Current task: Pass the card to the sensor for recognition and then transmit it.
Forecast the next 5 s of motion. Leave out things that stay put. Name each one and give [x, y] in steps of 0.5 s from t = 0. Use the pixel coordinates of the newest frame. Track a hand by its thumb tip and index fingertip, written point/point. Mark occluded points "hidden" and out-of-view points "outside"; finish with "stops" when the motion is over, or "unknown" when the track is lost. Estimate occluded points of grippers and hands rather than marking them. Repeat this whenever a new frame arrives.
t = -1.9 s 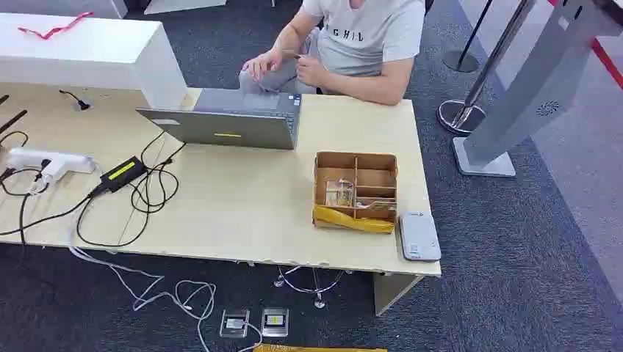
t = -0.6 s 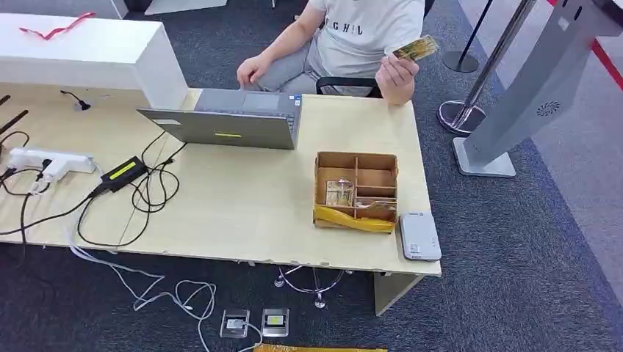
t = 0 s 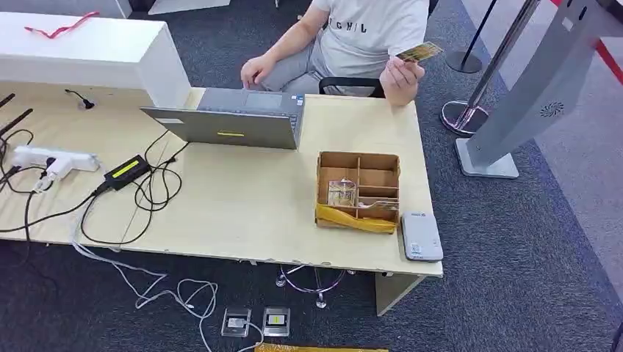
gold card: [419, 53] [419, 53] [423, 81] [428, 109] [432, 137] [434, 162] [427, 177] [423, 190] [433, 196] [441, 212] [439, 225]
human hand on the right: [404, 58]/[422, 70] [403, 58]/[419, 71] [410, 77]/[426, 89] [415, 104]/[431, 112] [421, 131]/[435, 134] [425, 153]/[439, 152] outside outside outside outside outside
right robot hand: outside outside [494, 146]/[511, 84] [473, 151]/[485, 106] [451, 156]/[458, 129] [433, 163]/[435, 150] [430, 179]/[427, 169] [426, 192]/[420, 184] [435, 198]/[429, 191] [443, 214]/[439, 204] [439, 229]/[435, 220]

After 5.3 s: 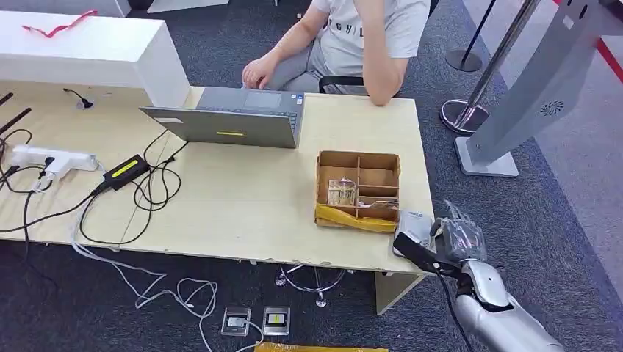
gold card: [437, 233] [445, 207] [449, 162] [420, 144] [398, 145] [364, 101] [337, 28] [330, 43] [332, 90] [333, 104] [333, 104]
human hand on the right: outside outside outside [369, 59]/[377, 57] [368, 102]/[376, 113] [357, 95]/[351, 107] [341, 30]/[339, 30] [329, 38]/[333, 39] [327, 84]/[329, 95] [325, 102]/[327, 114] [322, 102]/[325, 114]
right robot hand: [437, 238]/[433, 229] [446, 212]/[443, 203] [451, 167]/[445, 156] [421, 152]/[417, 139] [400, 155]/[399, 136] [385, 167]/[396, 121] [396, 176]/[407, 118] [409, 183]/[419, 123] [408, 201]/[418, 141] [393, 219]/[401, 161] [379, 226]/[385, 170]

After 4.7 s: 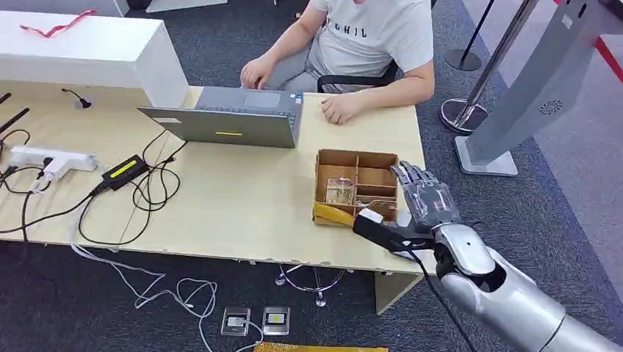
right robot hand: [386, 224]/[393, 166] [375, 228]/[380, 172] [371, 228]/[377, 172] [375, 228]/[381, 175] [385, 218]/[388, 194] [387, 217]/[387, 197] [386, 214]/[387, 198] [387, 212]/[388, 197] [386, 212]/[387, 197] [380, 222]/[382, 182] [375, 231]/[379, 178]

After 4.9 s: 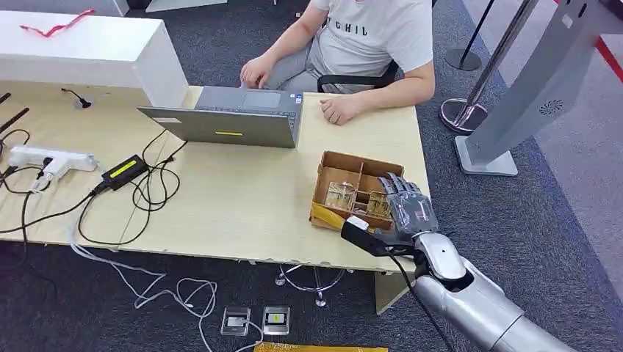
gold card: [381, 204] [381, 204] [381, 206] [381, 207] [382, 209] hidden hidden hidden hidden hidden [331, 88]
human hand on the right: [321, 102]/[324, 114] [321, 102]/[324, 114] [321, 102]/[324, 114] [321, 102]/[324, 114] [321, 102]/[324, 114] [321, 101]/[325, 113] [322, 99]/[325, 111] [323, 96]/[327, 109] [328, 91]/[329, 103] [333, 86]/[332, 97] [337, 82]/[334, 93]
right robot hand: [376, 230]/[380, 178] [374, 231]/[379, 178] [370, 232]/[376, 179] [371, 227]/[375, 188] [374, 217]/[375, 198] [370, 189]/[369, 177] [362, 148]/[359, 138] [357, 118]/[353, 105] [359, 127]/[359, 98] [362, 136]/[366, 91] [382, 147]/[393, 91]

